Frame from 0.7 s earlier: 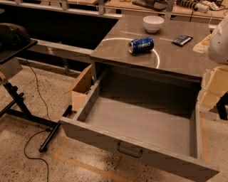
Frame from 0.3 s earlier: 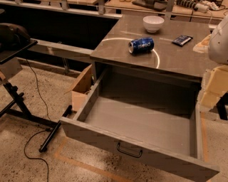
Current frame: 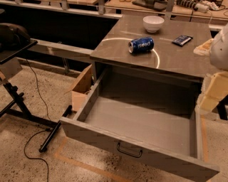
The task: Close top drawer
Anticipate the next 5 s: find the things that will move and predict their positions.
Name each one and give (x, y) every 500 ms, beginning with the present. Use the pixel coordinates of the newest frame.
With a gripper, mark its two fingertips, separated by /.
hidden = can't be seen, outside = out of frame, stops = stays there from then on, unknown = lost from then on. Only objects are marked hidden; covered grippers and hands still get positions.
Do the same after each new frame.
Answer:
robot gripper with yellow fingers: (194, 52)/(199, 112) (193, 80)/(193, 132) (191, 102)/(189, 140) (187, 121)/(186, 142) (184, 140)/(183, 143) (179, 150)/(179, 154) (182, 154)/(181, 158) (184, 161)/(183, 165) (181, 167)/(179, 171) (175, 165)/(173, 169) (171, 162)/(169, 166)

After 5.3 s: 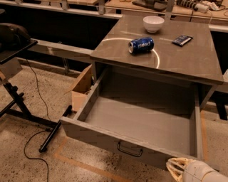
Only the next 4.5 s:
gray drawer with black handle: (143, 116) (144, 110) (146, 103) (148, 95) (150, 89) (152, 84) (153, 81) (154, 78) (155, 74) (155, 74)
robot gripper with yellow fingers: (169, 160)/(166, 164) (164, 151)/(162, 154) (160, 138)/(159, 141) (157, 126)/(155, 130) (155, 117)/(154, 121) (157, 112)/(155, 115) (159, 108)/(157, 111) (159, 104)/(157, 108) (158, 100)/(156, 103) (157, 100)/(156, 103)

